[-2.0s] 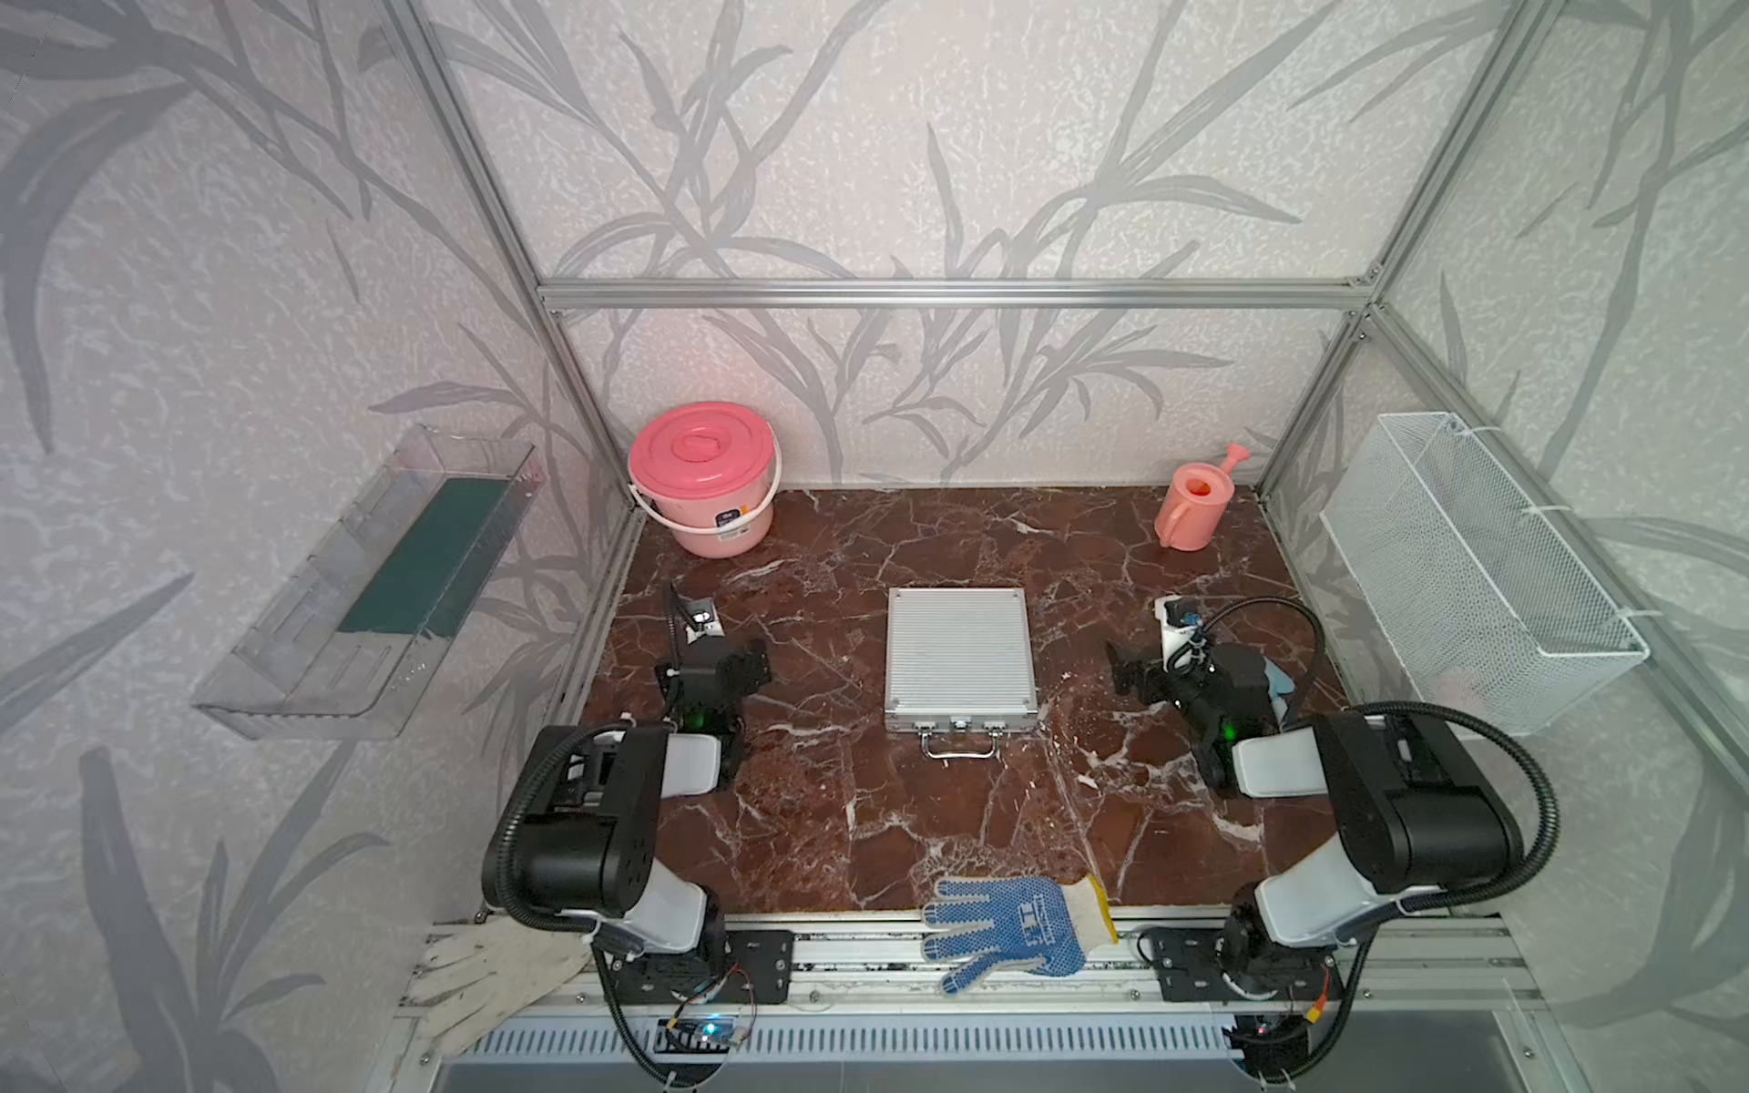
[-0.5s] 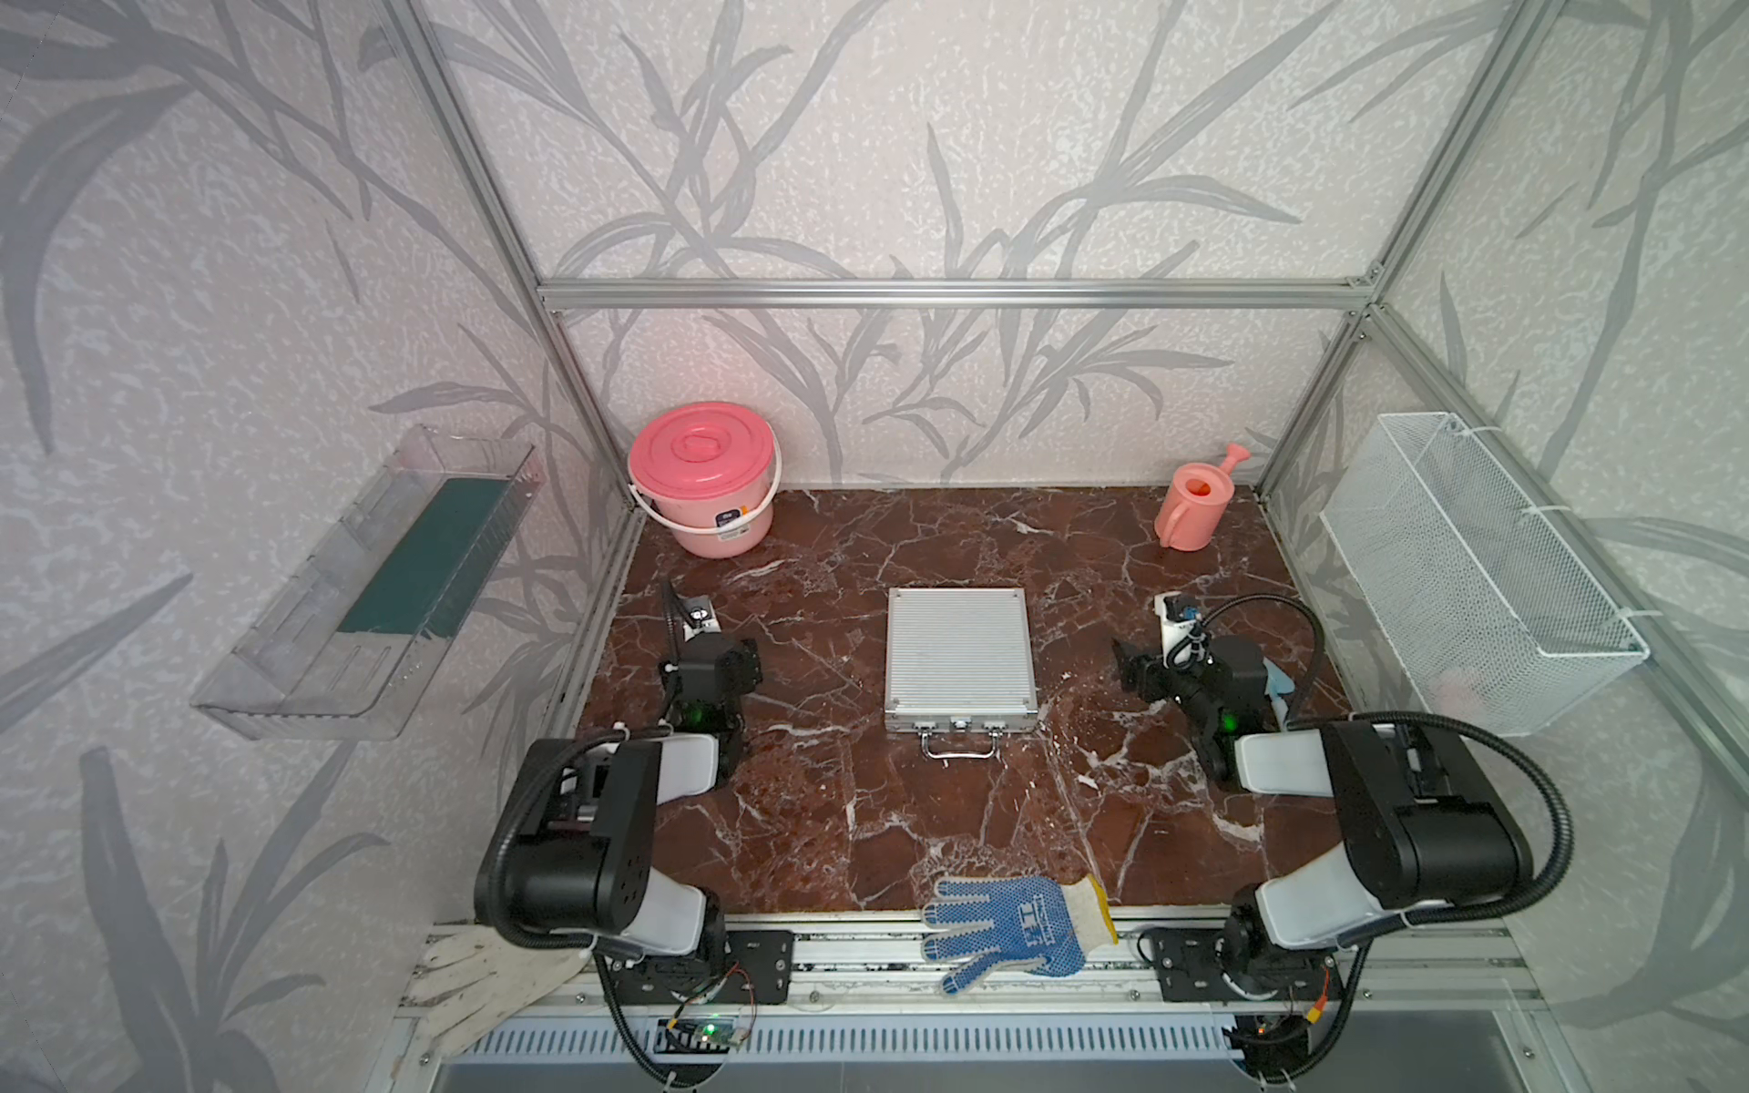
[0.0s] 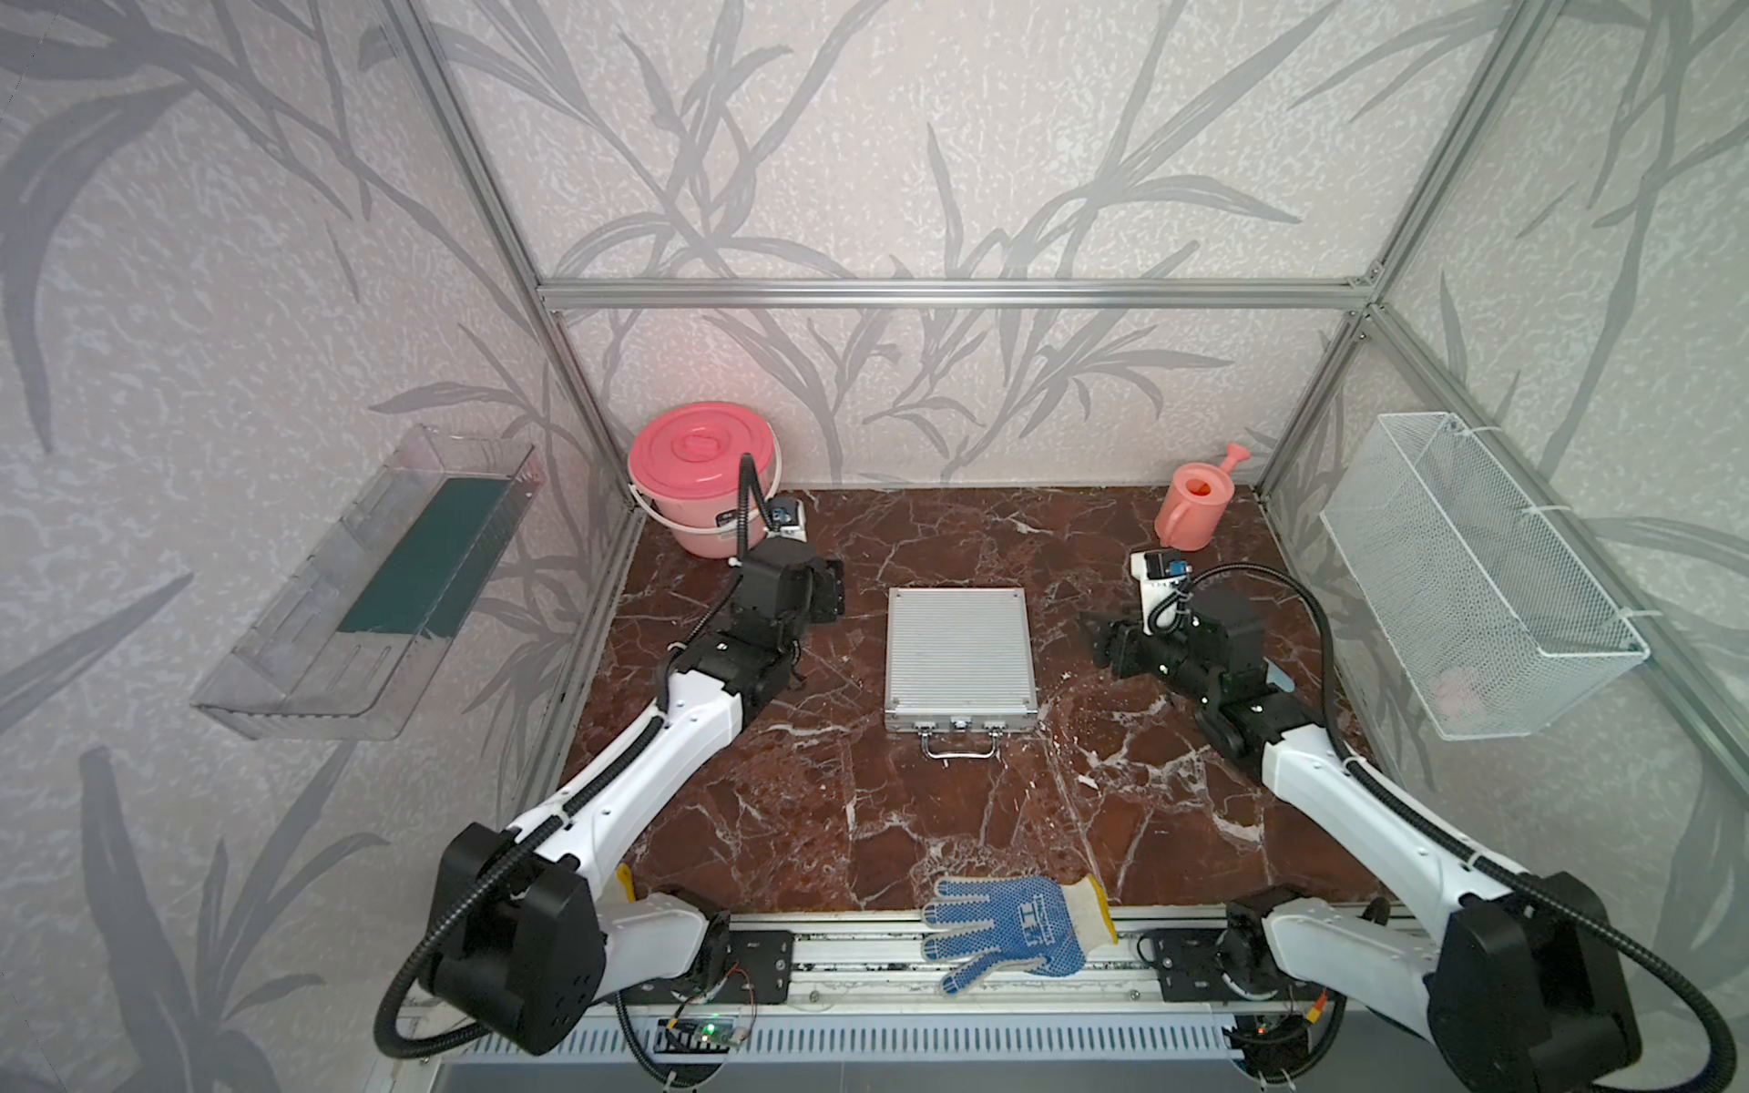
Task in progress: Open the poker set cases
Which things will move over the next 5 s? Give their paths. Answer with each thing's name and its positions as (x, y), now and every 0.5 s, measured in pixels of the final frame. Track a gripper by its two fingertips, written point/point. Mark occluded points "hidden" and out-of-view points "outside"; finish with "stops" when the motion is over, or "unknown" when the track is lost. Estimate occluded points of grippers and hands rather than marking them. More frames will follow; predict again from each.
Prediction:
robot's left gripper: (773, 562)/(828, 560) (898, 638)/(934, 653) (904, 662)/(937, 674) (913, 653)/(946, 663) (927, 641)/(957, 649) (930, 635)/(955, 642) (827, 633)/(871, 629) (846, 762)/(887, 745) (887, 731)/(911, 723) (901, 727)/(916, 724) (902, 731)/(907, 729)
robot's right gripper: (1076, 616)/(1117, 608) (1029, 766)/(1057, 766) (998, 757)/(1024, 757) (973, 735)/(989, 732) (967, 738)/(983, 735) (964, 732)/(969, 731) (968, 719)/(975, 718) (978, 649)/(997, 640) (957, 650)/(971, 644) (942, 637)/(954, 631) (961, 658)/(981, 649)

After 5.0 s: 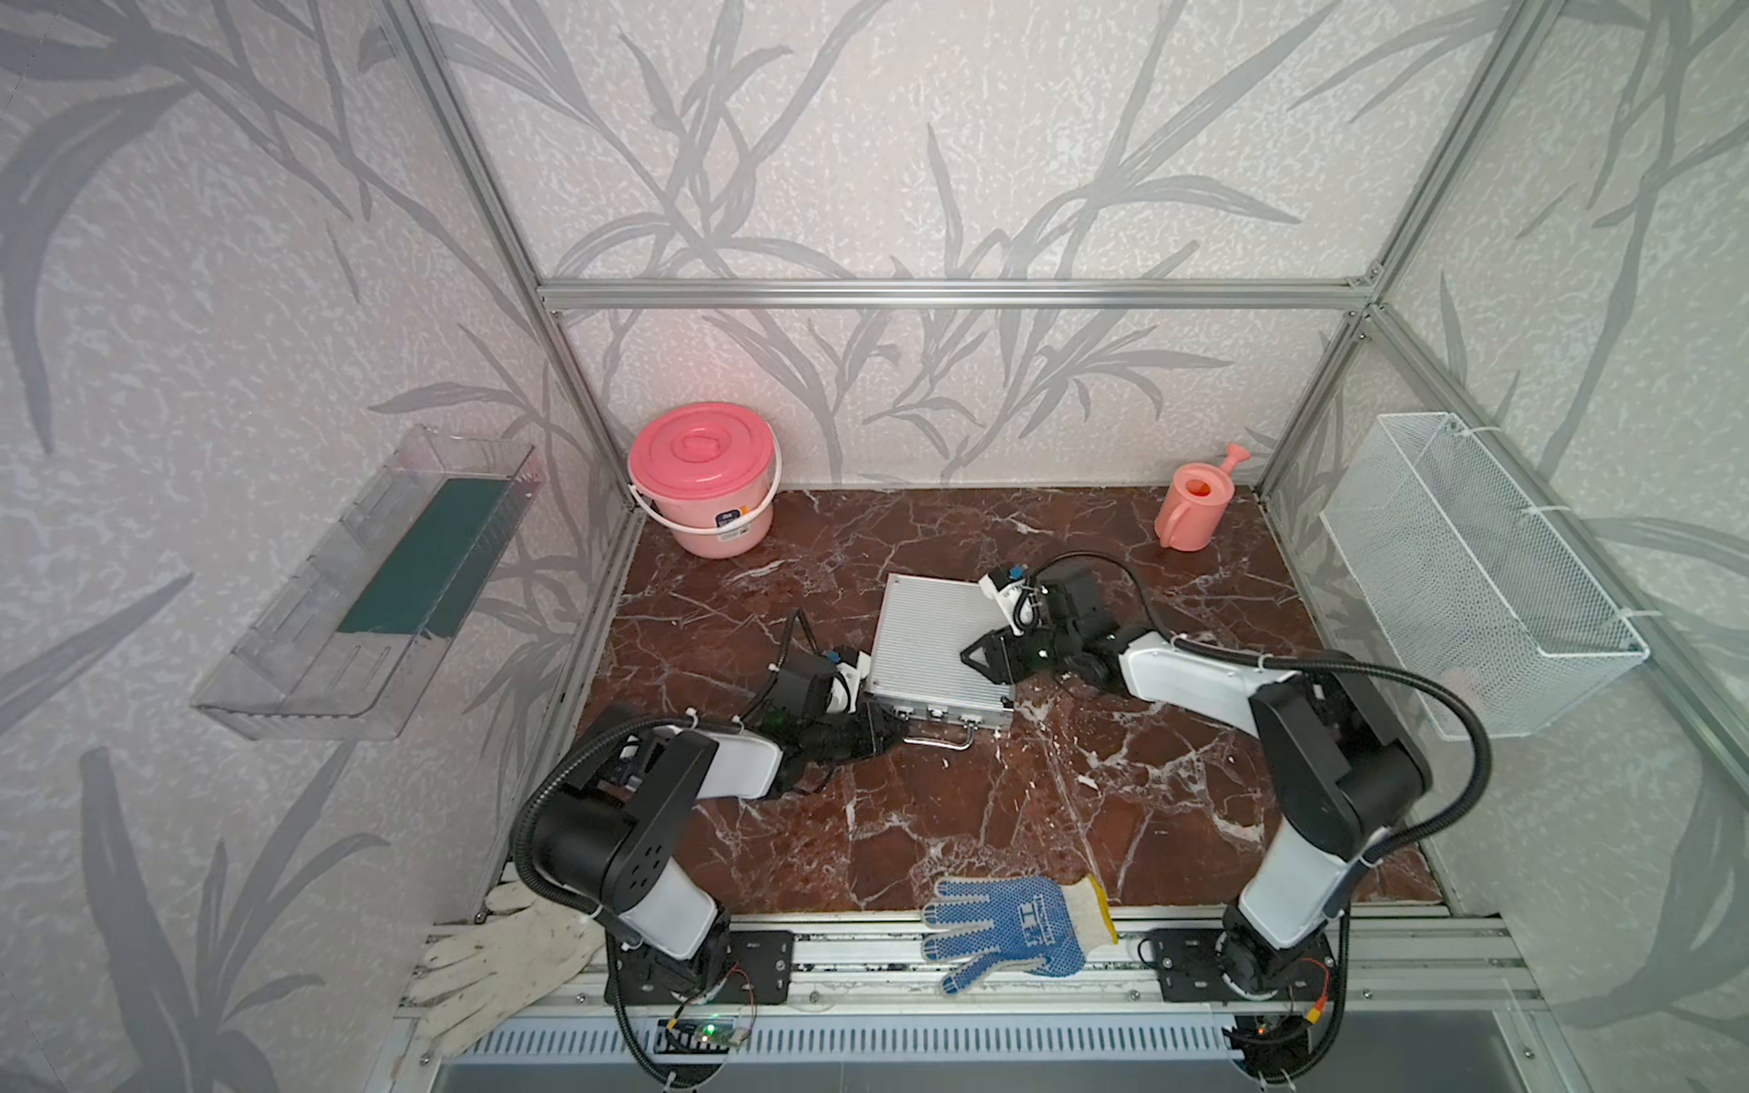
robot's left gripper: (902, 731)/(907, 729) (907, 728)/(911, 726) (906, 728)/(909, 727) (906, 725)/(910, 724) (898, 712)/(920, 708) (883, 707)/(913, 715) (886, 715)/(914, 738) (916, 713)/(938, 751) (938, 698)/(955, 730) (954, 691)/(960, 704) (957, 688)/(962, 698)
robot's right gripper: (961, 658)/(981, 649) (997, 752)/(1018, 750) (964, 746)/(983, 751) (960, 727)/(967, 730) (968, 718)/(971, 720) (977, 726)/(981, 729) (985, 715)/(990, 718) (989, 697)/(994, 700) (997, 687)/(1001, 691) (1000, 685)/(1004, 689) (1004, 672)/(1015, 682)

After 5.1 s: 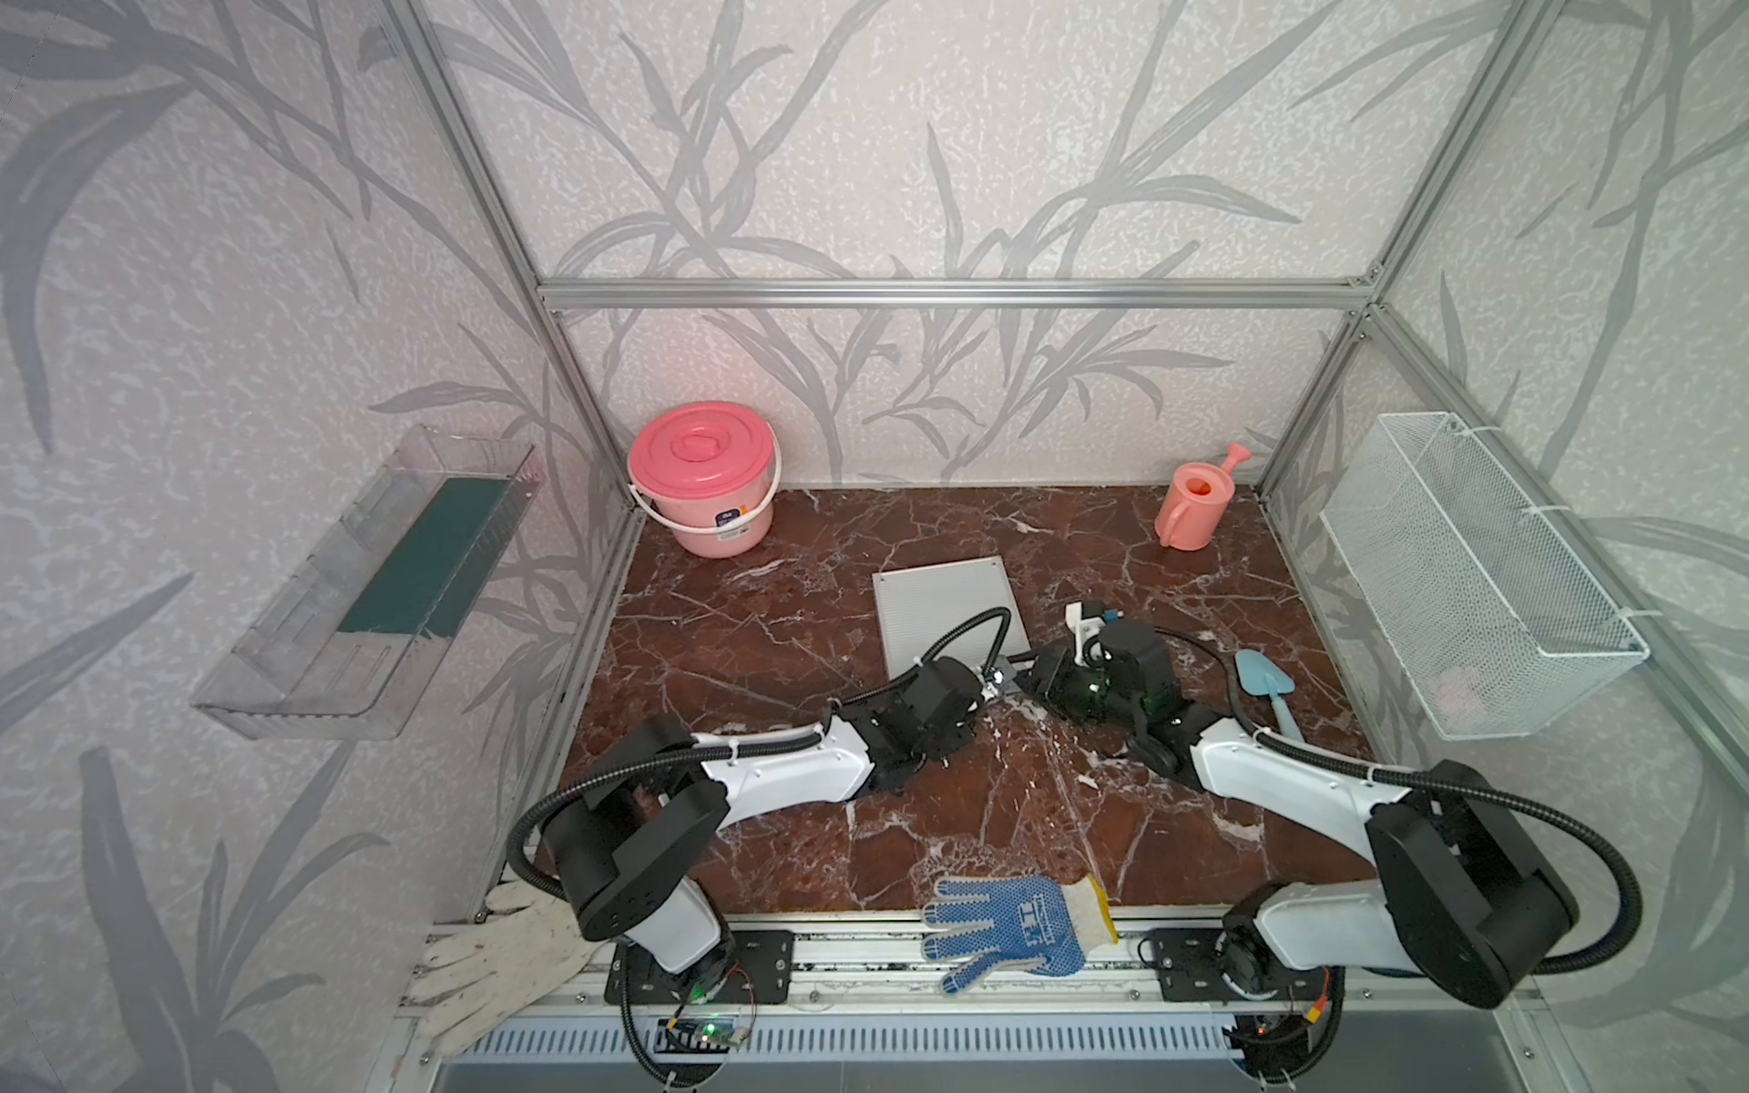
silver poker set case: (954, 628) (951, 631) (951, 631) (950, 629) (947, 626) (945, 626) (943, 626) (925, 624) (905, 623) stops
robot's left gripper: (948, 686)/(953, 694) (949, 695)/(951, 699) (949, 720)/(958, 736) (950, 725)/(960, 741) (947, 723)/(957, 737) (942, 714)/(951, 728) (942, 706)/(950, 722) stops
robot's right gripper: (1002, 663)/(1016, 675) (1026, 668)/(1043, 679) (1004, 709)/(1019, 711) (986, 699)/(1000, 699) (982, 690)/(989, 692) (980, 692)/(985, 695) (979, 691)/(983, 694) (981, 685)/(984, 689) (998, 683)/(1004, 690) (967, 690)/(975, 697) (953, 685)/(960, 692)

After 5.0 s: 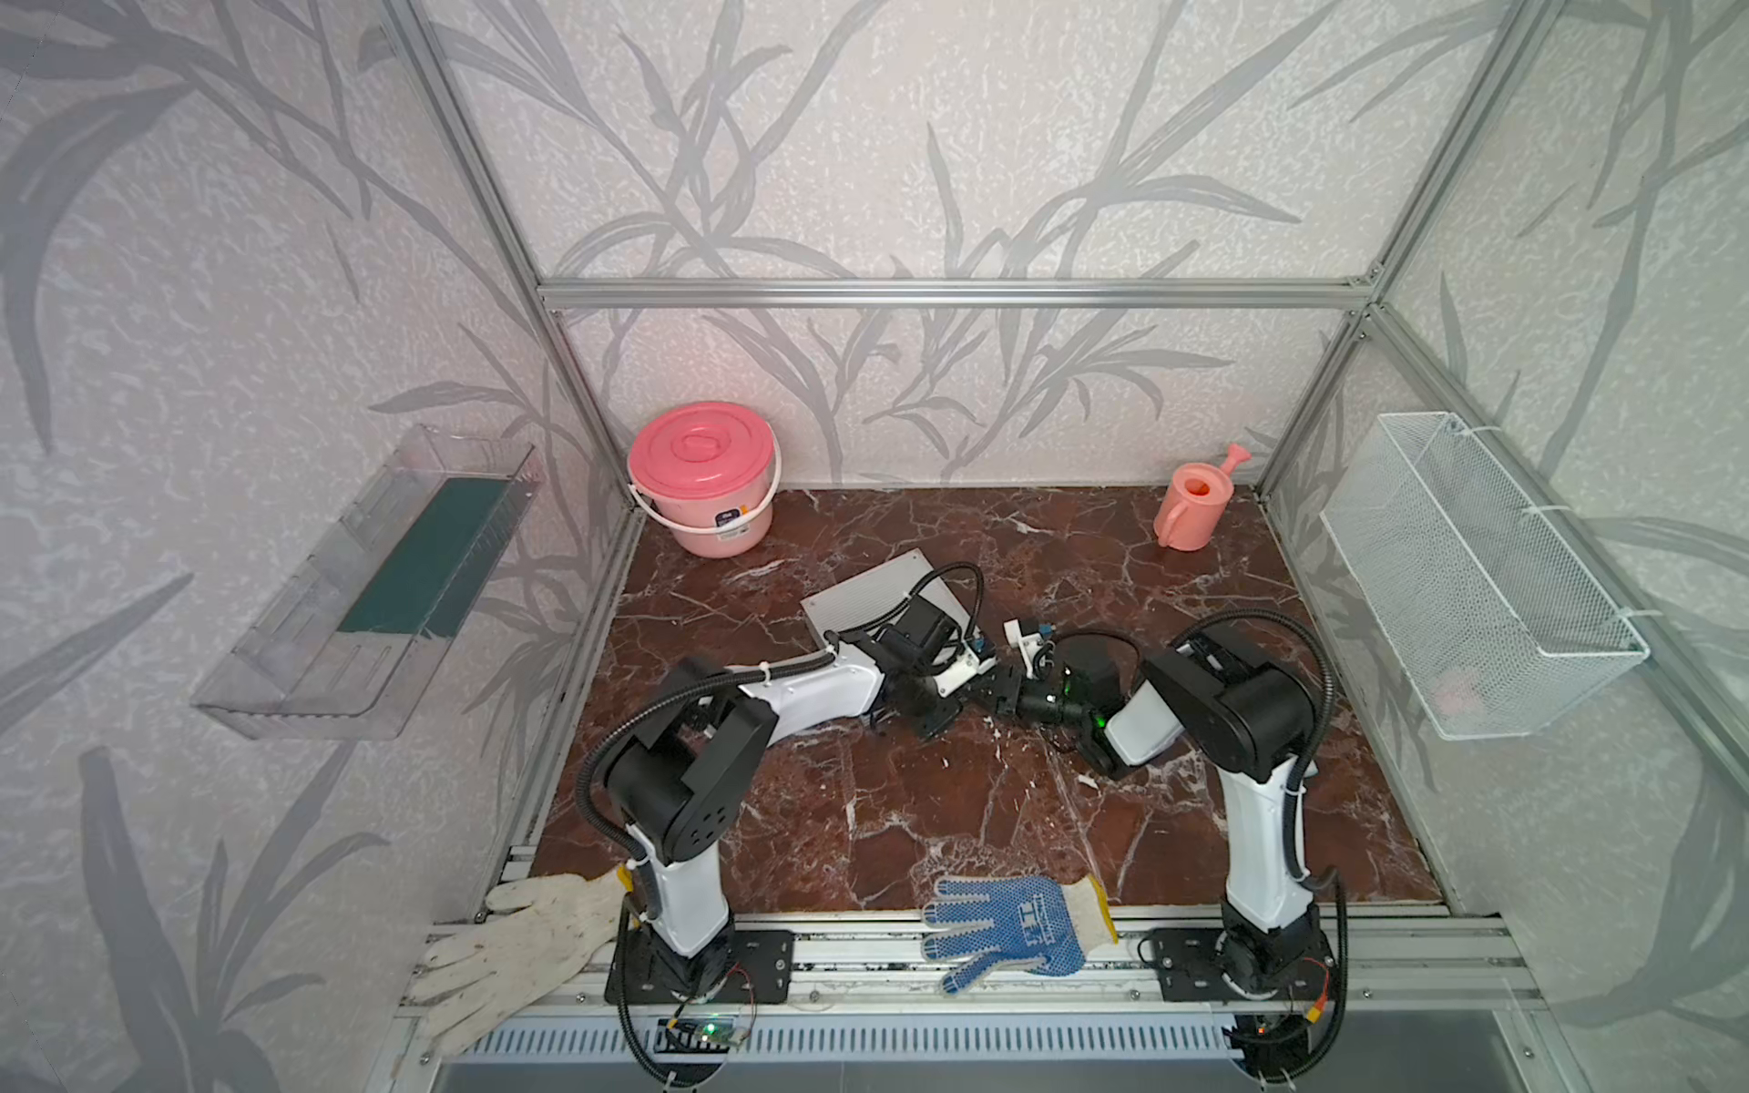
silver poker set case: (894, 626) (891, 626) (891, 626) (899, 626) (901, 626) (905, 624) (898, 628) (862, 647) stops
robot's left gripper: (947, 709)/(950, 714) (945, 708)/(949, 713) (926, 692)/(943, 715) (926, 701)/(941, 721) (931, 714)/(941, 727) (943, 705)/(950, 714) (949, 698)/(953, 703) (903, 694)/(908, 698) (913, 677)/(918, 681) (923, 679)/(928, 683) (927, 679)/(932, 683)
robot's right gripper: (953, 684)/(960, 692) (953, 685)/(955, 688) (956, 683)/(958, 687) (963, 685)/(965, 689) (966, 683)/(969, 687) (971, 677)/(974, 682) (977, 662)/(983, 671) (992, 664)/(998, 671) (948, 698)/(956, 708) (931, 674)/(938, 685) (928, 677)/(935, 688)

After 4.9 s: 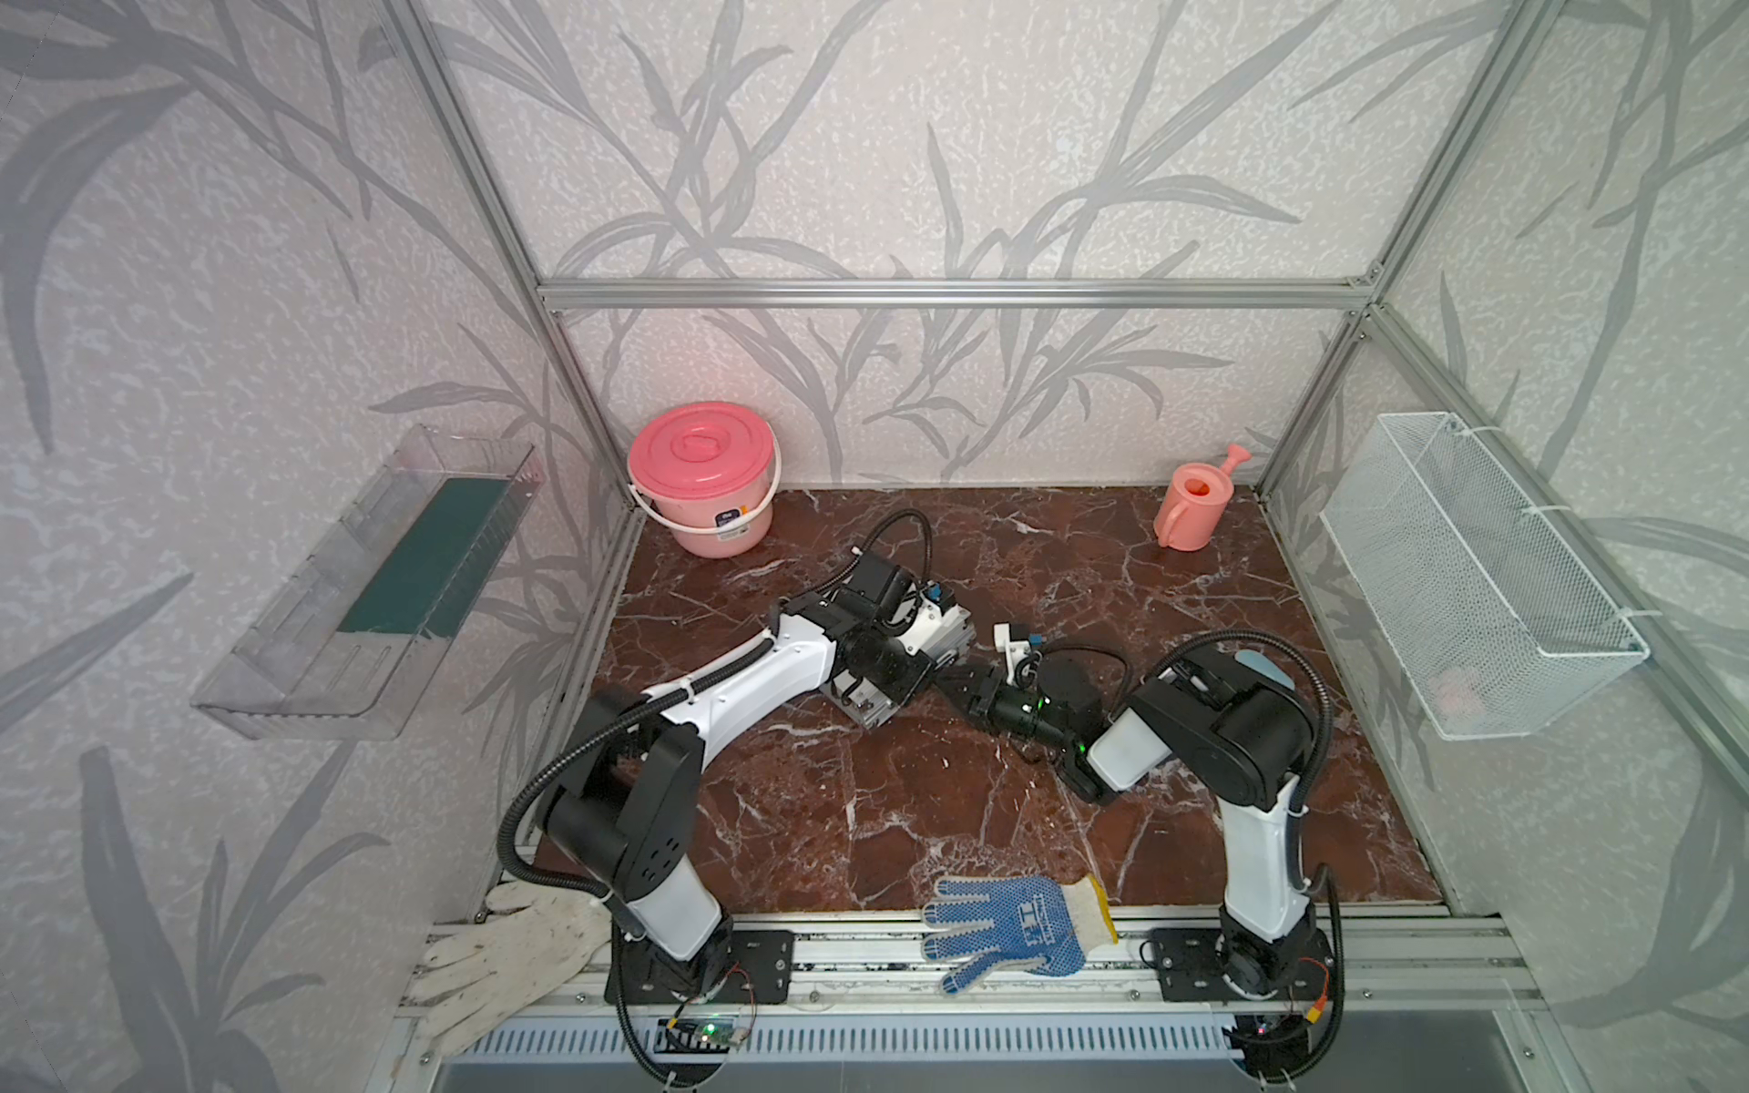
robot's left gripper: (927, 680)/(931, 683) (928, 680)/(933, 684) (930, 676)/(935, 679) (939, 657)/(944, 660) (943, 654)/(947, 657) stops
robot's right gripper: (929, 675)/(936, 686) (928, 681)/(933, 691) (928, 676)/(931, 681) (939, 657)/(943, 668) (943, 651)/(945, 660) (944, 644)/(945, 650) (947, 640)/(948, 645) (958, 640)/(959, 645) (962, 639)/(963, 645) (956, 648)/(960, 659) (946, 648)/(948, 657)

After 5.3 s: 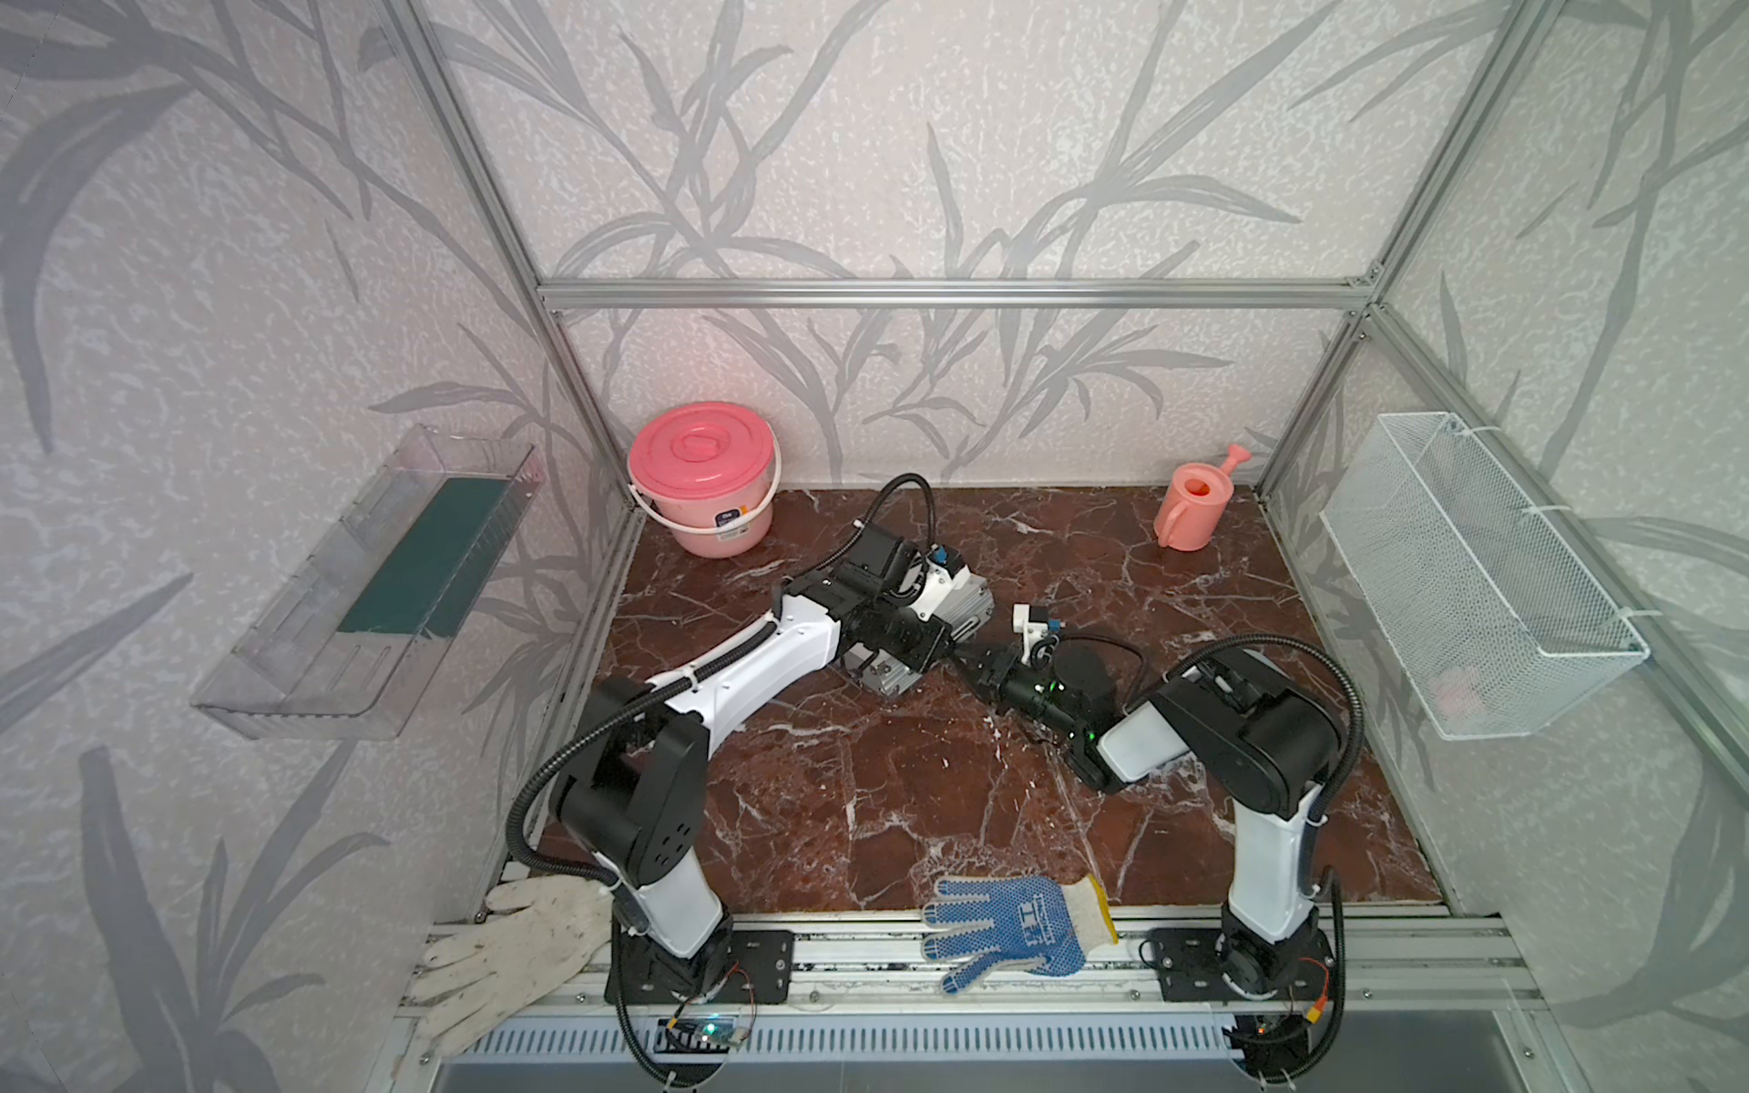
silver poker set case: (891, 623) (896, 626) (909, 628) (913, 634) (918, 642) (921, 649) (927, 652) (929, 653) (927, 651) (938, 650) (948, 650)
robot's left gripper: (951, 647)/(955, 650) (954, 652)/(959, 655) (966, 664)/(971, 667) (971, 675)/(975, 679) (968, 693)/(972, 696) (964, 716)/(973, 725) (892, 639)/(932, 656) (808, 661)/(858, 640) (831, 650)/(878, 627) (854, 621)/(898, 601) (874, 605)/(918, 588)
robot's right gripper: (946, 647)/(947, 653) (953, 649)/(954, 652) (966, 657)/(968, 661) (990, 660)/(993, 665) (1013, 642)/(1022, 649) (1038, 653)/(1049, 658) (1028, 645)/(1045, 647) (991, 610)/(1018, 610) (965, 632)/(992, 634) (980, 654)/(1004, 662) (990, 663)/(1023, 649)

